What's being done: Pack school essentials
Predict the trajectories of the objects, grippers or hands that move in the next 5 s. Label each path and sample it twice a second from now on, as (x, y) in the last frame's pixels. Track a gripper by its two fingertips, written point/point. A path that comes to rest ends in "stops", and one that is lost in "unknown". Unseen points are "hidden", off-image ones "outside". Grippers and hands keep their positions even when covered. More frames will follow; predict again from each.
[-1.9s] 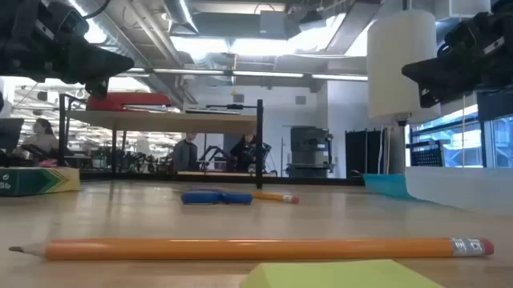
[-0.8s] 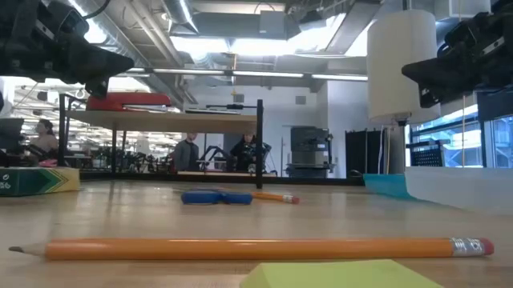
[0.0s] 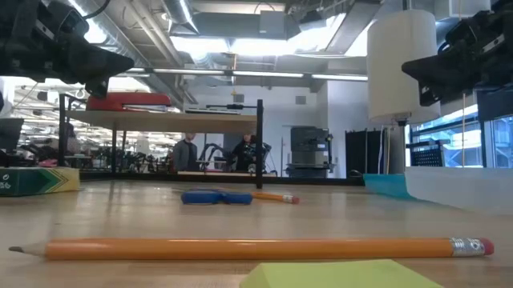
robot's left gripper: (133, 64)/(133, 64) (133, 64)/(133, 64) (133, 64)/(133, 64) (130, 27)/(130, 27) (134, 26)/(134, 26) (88, 33)/(88, 33) (69, 28)/(69, 28) (66, 26)/(66, 26) (66, 26)/(66, 26) (73, 29)/(73, 29) (74, 29)/(74, 29)
robot's right gripper: (403, 66)/(401, 67) (404, 45)/(404, 46) (387, 40)/(387, 40) (350, 34)/(350, 34) (358, 31)/(358, 31) (363, 40)/(363, 40) (344, 25)/(345, 34) (297, 16)/(298, 34) (260, 68)/(260, 80) (239, 138)/(242, 144) (227, 162)/(231, 164)

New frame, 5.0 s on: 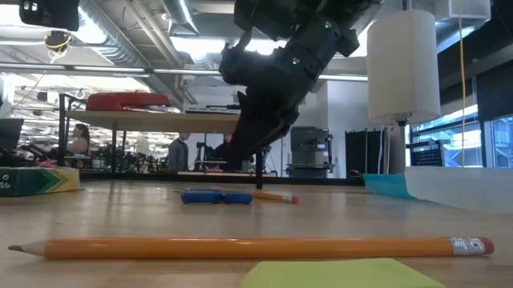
blue-handled scissors: (214, 196) (213, 194) (212, 196) (211, 196) (205, 193) (205, 193) (215, 173) (242, 136) (297, 91) (362, 65) (431, 91)
robot's left gripper: (74, 29)/(74, 29) (74, 29)/(74, 29) (75, 28)/(75, 28) (76, 28)/(76, 28) (76, 28)/(76, 28) (76, 28)/(76, 28) (76, 28)/(76, 28) (78, 26)/(78, 26) (88, 23)/(88, 23) (116, 3)/(116, 3) outside
robot's right gripper: (227, 162)/(231, 164) (227, 166)/(232, 169) (229, 195)/(234, 195) (228, 203)/(234, 203) (231, 204)/(232, 204) (232, 204)/(233, 204) (240, 192)/(241, 192) (258, 143)/(259, 144) (312, 96)/(313, 97) (374, 73)/(374, 75) (459, 93)/(457, 95)

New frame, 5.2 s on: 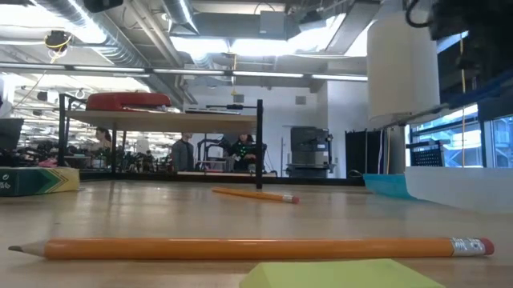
blue-handled scissors: (459, 101) (498, 127) (504, 140) (495, 147) (471, 157) hidden hidden hidden hidden hidden hidden
translucent white plastic box: (463, 189) (463, 189) (463, 189) (456, 189) (442, 189) (436, 190) stops
teal plastic lid: (406, 186) (406, 186) (406, 186) (397, 186) (377, 186) (369, 186) stops
robot's left gripper: outside outside outside outside outside outside outside outside outside (50, 25)/(50, 25) (10, 74)/(10, 74)
robot's right gripper: (497, 97)/(495, 98) outside outside outside (499, 156)/(496, 156) (484, 158)/(482, 158) (484, 157)/(479, 158) (435, 103)/(431, 107) (347, 32)/(346, 37) outside/(311, 1) outside

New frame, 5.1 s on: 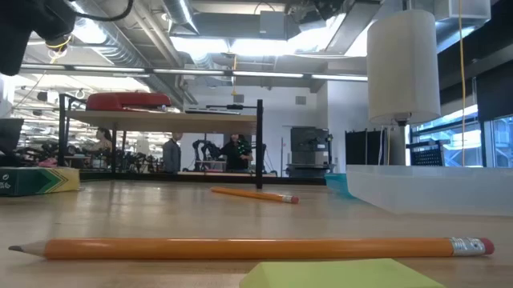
robot's left gripper: (10, 74)/(10, 74) (23, 76)/(23, 76) (22, 78)/(22, 78) (10, 82)/(19, 79) outside/(36, 75) outside/(52, 98) outside/(52, 127) outside/(50, 159) outside/(45, 173) outside/(49, 183) outside/(50, 188)

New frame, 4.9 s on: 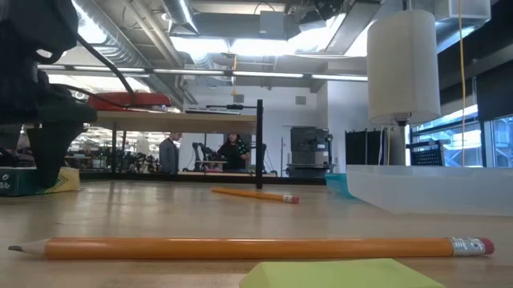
green and yellow crayon box: (35, 181) (35, 181) (38, 181) (38, 180) (38, 179) (39, 176) (46, 159) (89, 134) (147, 114) (172, 130) (172, 137)
robot's left gripper: outside/(50, 188) outside/(54, 187) outside/(58, 186) outside/(50, 187) outside/(47, 188) outside/(44, 186) (18, 177)/(43, 165) (99, 134)/(102, 113) (153, 133)/(144, 121) (178, 147)/(170, 137) (179, 154)/(169, 146)

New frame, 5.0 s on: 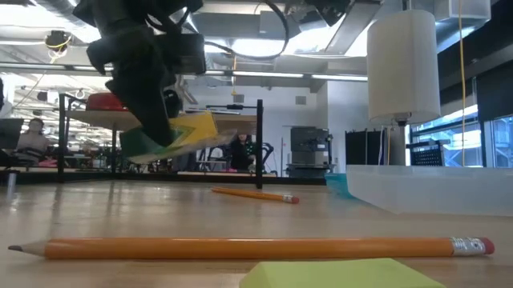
green and yellow crayon box: (172, 137) (171, 145) (170, 153) (167, 165) (165, 176) (163, 186) stops
robot's left gripper: (179, 154)/(169, 146) (177, 166)/(166, 163) (178, 166)/(168, 163) (179, 182)/(169, 180) (174, 189)/(162, 188) (173, 190)/(160, 188) (175, 166)/(166, 156) (160, 119)/(153, 94) (145, 68)/(143, 34) (137, 54)/(134, 16) (136, 55)/(134, 17)
robot's right gripper: outside outside outside outside outside outside outside outside outside outside outside/(280, 0)

